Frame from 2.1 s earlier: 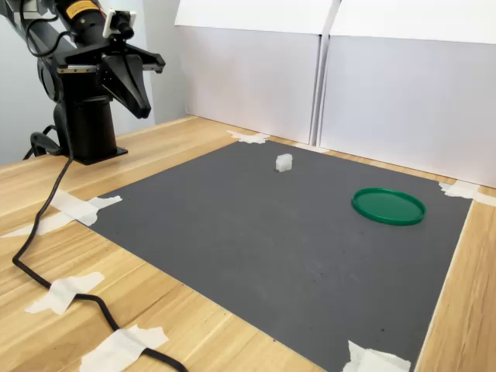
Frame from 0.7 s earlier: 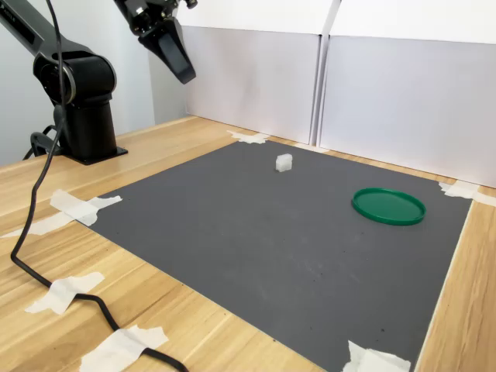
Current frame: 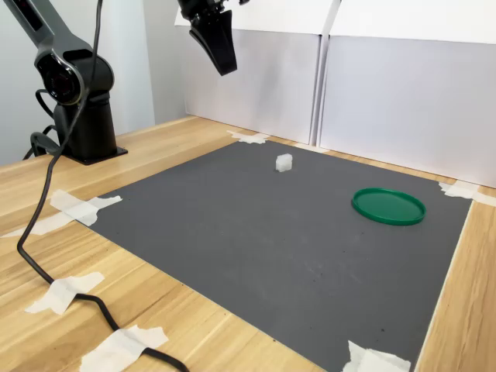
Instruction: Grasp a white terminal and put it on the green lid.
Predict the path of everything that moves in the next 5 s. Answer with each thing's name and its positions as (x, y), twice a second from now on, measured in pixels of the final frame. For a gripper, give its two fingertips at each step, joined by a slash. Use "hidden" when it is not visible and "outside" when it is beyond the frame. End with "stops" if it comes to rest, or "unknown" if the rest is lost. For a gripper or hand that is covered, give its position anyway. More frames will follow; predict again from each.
white terminal: (284, 163) (284, 163) (284, 163) (284, 163) (284, 163) (284, 163) (284, 163) (284, 163) (283, 162) (295, 155) (356, 135)
gripper: (230, 73)/(231, 72) (256, 77)/(277, 74) (263, 92)/(295, 93) (272, 107)/(305, 109) (273, 131)/(304, 139) (274, 152)/(305, 162) (272, 158)/(302, 170) (277, 159)/(296, 168) (283, 162)/(287, 165) (285, 160)/(288, 162) (374, 117)/(380, 117)

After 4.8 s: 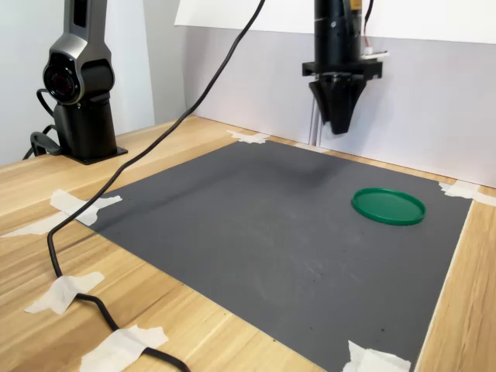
white terminal: (333, 130) (400, 144) (391, 182) (394, 192) stops
gripper: (339, 128)/(344, 129) (407, 143)/(413, 144) (390, 181)/(395, 184) (386, 174)/(397, 183) (385, 147)/(404, 158) (377, 82)/(377, 82) (301, 59)/(301, 59) (211, 34)/(211, 34) (170, 35)/(170, 35) (165, 81)/(165, 81) (165, 93)/(165, 93)

